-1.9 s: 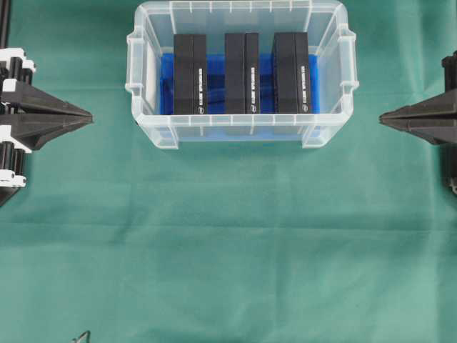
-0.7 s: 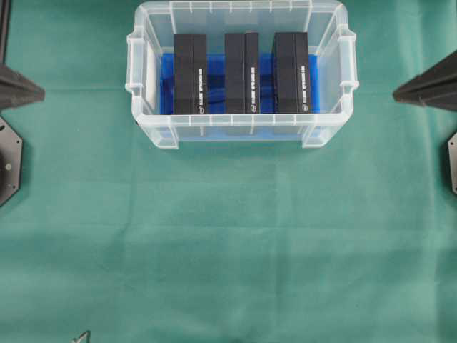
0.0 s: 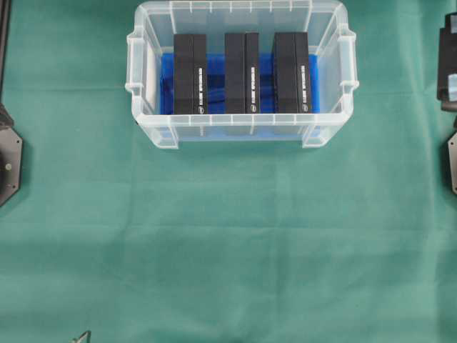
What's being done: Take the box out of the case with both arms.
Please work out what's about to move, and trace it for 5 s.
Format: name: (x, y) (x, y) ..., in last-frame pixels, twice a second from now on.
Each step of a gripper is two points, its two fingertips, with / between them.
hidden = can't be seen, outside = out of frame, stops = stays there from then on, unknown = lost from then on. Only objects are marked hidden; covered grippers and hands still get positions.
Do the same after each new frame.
robot's left gripper: (6, 121)/(6, 126) (4, 118)/(7, 121) outside (6, 61)/(10, 61) (8, 48)/(27, 49) outside/(49, 52) outside/(51, 54) (37, 38)/(99, 42) (110, 38)/(170, 46) (145, 39)/(204, 46) (154, 40)/(211, 48)
robot's right gripper: outside (455, 121)/(456, 120) (451, 106)/(453, 106) (447, 51)/(449, 51) (435, 40)/(440, 40) (410, 43)/outside (404, 42)/outside (333, 34)/(391, 35) (291, 30)/(349, 30) (268, 37)/(325, 33) (268, 37)/(325, 33)

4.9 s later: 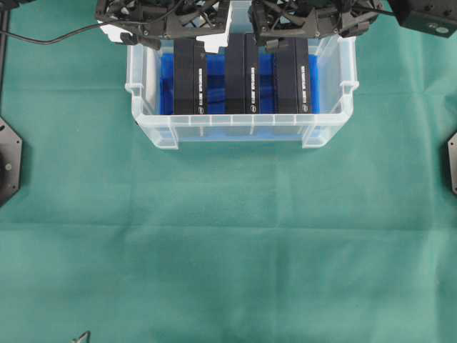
robot's left gripper: (153, 40)/(210, 48) (156, 41)/(213, 48) (156, 41)/(213, 49) (157, 42)/(213, 49) (159, 38)/(216, 46) (159, 54)/(212, 61) (166, 63)/(216, 70) (164, 70)/(214, 77) (163, 72)/(212, 79) (171, 73)/(206, 79) (171, 73)/(206, 78)
robot's right gripper: (268, 37)/(325, 33) (268, 37)/(325, 33) (268, 37)/(325, 33) (268, 37)/(325, 33) (266, 39)/(322, 35) (265, 54)/(317, 49) (269, 67)/(319, 61) (266, 68)/(315, 63) (269, 70)/(318, 65) (282, 70)/(317, 69) (276, 70)/(310, 70)

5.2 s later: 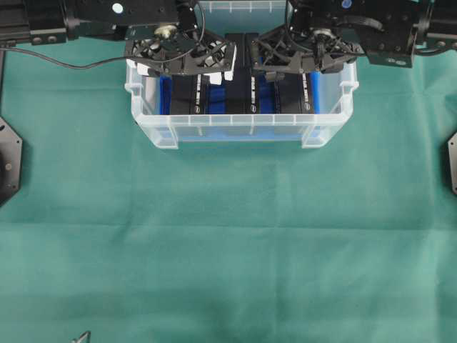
black box: (189, 81) (188, 74) (186, 49) (167, 32) (164, 29) (162, 26) (162, 32) (168, 75) (174, 118) (173, 173) (162, 231)
black box: (293, 80) (292, 76) (303, 56) (309, 34) (310, 31) (310, 28) (312, 33) (318, 79) (324, 125) (331, 184) (333, 239)
robot's left gripper: (171, 73)/(206, 78) (169, 60)/(206, 65) (163, 15)/(207, 20) outside outside outside outside outside (149, 35)/(204, 44) (138, 168)/(195, 176) (126, 217)/(183, 226)
robot's right gripper: (276, 70)/(310, 70) (277, 60)/(313, 61) (289, 25)/(330, 27) outside outside outside outside outside (292, 43)/(345, 41) (312, 173)/(367, 170) (315, 221)/(370, 219)

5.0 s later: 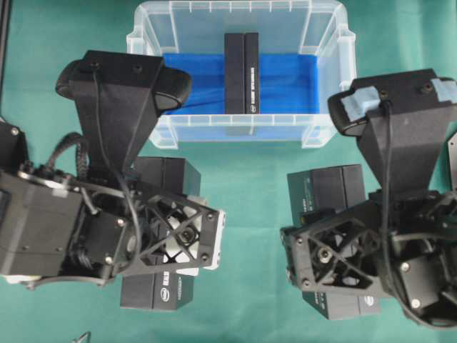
black box: (161, 233) (161, 231) (166, 224) (169, 223) (178, 223) (174, 231) (170, 240) (175, 245) (184, 248) (186, 248) (192, 249)
black box: (333, 241) (331, 240) (329, 242) (327, 240) (315, 243) (302, 248) (290, 253) (281, 250) (277, 243) (277, 238) (277, 237)
robot's left gripper: (126, 216)/(183, 225) (127, 214)/(184, 223) (132, 208)/(188, 216) (136, 208)/(191, 216) (145, 208)/(199, 216) (149, 229)/(197, 239) (143, 232)/(185, 237) (153, 238)/(191, 244) (163, 239)/(200, 248) (158, 236)/(208, 247) (164, 235)/(213, 245)
robot's right gripper: (315, 221)/(370, 219) (312, 219)/(367, 218) (310, 221)/(364, 219) (307, 218)/(361, 216) (295, 222)/(348, 220) (274, 233)/(322, 230) (264, 243)/(306, 240) (261, 241)/(298, 237) (260, 232)/(297, 228) (257, 229)/(311, 226) (258, 228)/(311, 227)

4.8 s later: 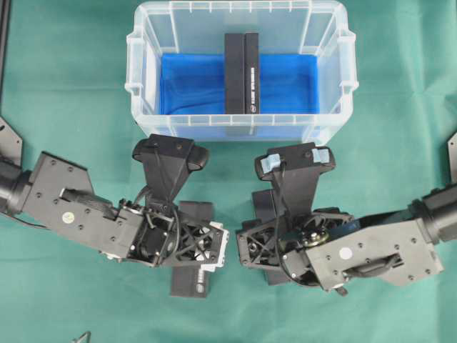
robot's left gripper: (162, 234)/(211, 245) (165, 235)/(215, 244) (155, 221)/(209, 232) (142, 203)/(204, 218) (140, 193)/(204, 208) (141, 190)/(204, 205) (113, 181)/(177, 196) (28, 178)/(92, 188) outside/(37, 185) outside/(43, 188) outside/(43, 182)
robot's right gripper: (258, 228)/(311, 227) (255, 230)/(308, 229) (272, 212)/(331, 215) (283, 207)/(348, 203) (294, 199)/(361, 192) (290, 198)/(357, 191) (316, 197)/(382, 187) (397, 181)/outside (421, 179)/outside (410, 183)/outside (406, 172)/outside

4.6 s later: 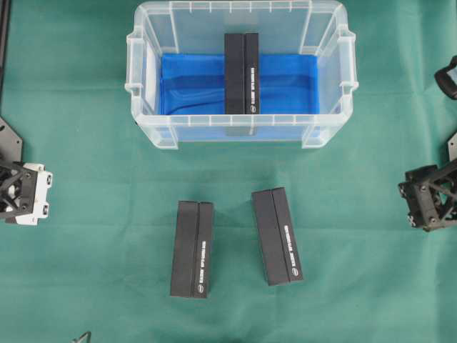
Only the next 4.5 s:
robot's left gripper: outside/(43, 188) outside/(42, 171) outside/(42, 113) outside/(52, 59) outside/(58, 58) stops
robot's right gripper: (410, 184)/outside (403, 155)/outside (403, 84)/outside (416, 22)/outside (414, 24)/outside stops

